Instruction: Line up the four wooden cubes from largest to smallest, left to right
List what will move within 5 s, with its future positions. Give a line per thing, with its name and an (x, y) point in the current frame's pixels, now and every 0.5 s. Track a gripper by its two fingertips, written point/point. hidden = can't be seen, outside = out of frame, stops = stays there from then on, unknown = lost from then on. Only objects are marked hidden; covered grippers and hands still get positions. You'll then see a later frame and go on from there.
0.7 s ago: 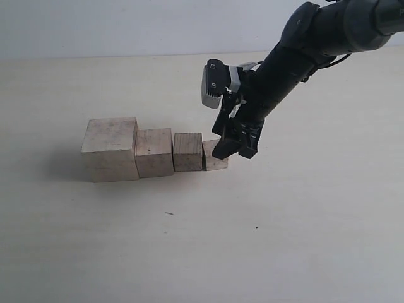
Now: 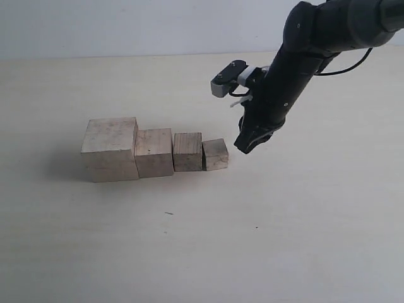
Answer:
smallest wooden cube: (215, 155) (215, 155) (214, 155) (211, 157) (211, 157) (211, 156) (209, 156) stops
robot's right gripper: (242, 150)/(246, 145) (235, 155)/(235, 154) (228, 157)/(228, 157) (228, 159)/(228, 159) (233, 155)/(233, 155) (227, 161)/(228, 161) (223, 159)/(223, 159) (243, 136)/(243, 136) (277, 78)/(277, 78) (320, 30)/(320, 30) outside

